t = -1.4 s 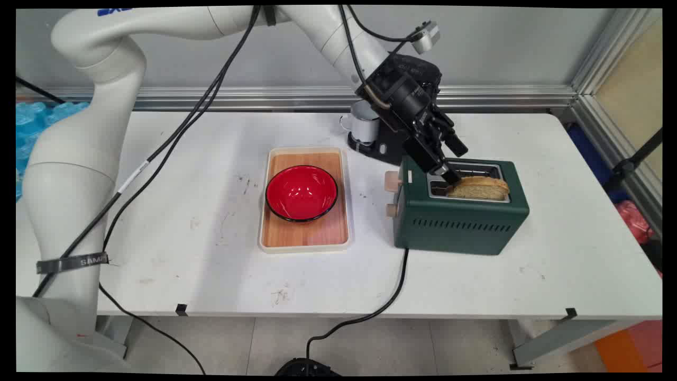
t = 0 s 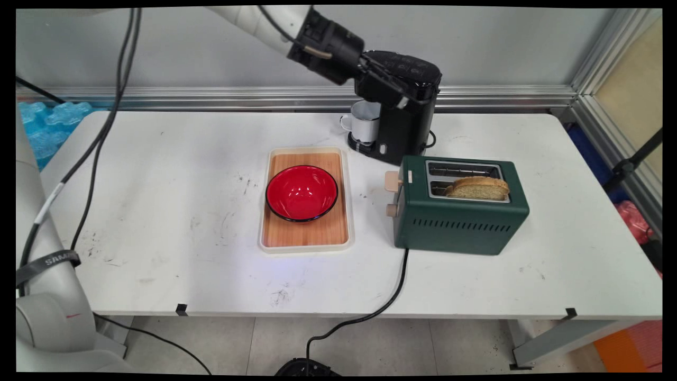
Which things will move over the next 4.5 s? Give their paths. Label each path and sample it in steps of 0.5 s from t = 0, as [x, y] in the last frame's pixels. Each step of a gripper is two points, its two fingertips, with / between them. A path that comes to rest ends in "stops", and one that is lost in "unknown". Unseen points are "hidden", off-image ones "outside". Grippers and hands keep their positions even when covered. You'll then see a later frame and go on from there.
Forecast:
beige toaster lever: [392, 181] [392, 181] [392, 181] [392, 181] [392, 181] [392, 181] [392, 181] [392, 182] [391, 189] [390, 195]
black robot gripper: [417, 109]/[419, 98] [394, 120]/[396, 112] [371, 131]/[374, 125] [363, 146]/[366, 140] [368, 160]/[371, 155] [377, 169]/[380, 164] [384, 177]/[387, 172] [388, 186]/[391, 180] [385, 193]/[388, 187] [382, 199]/[385, 194]

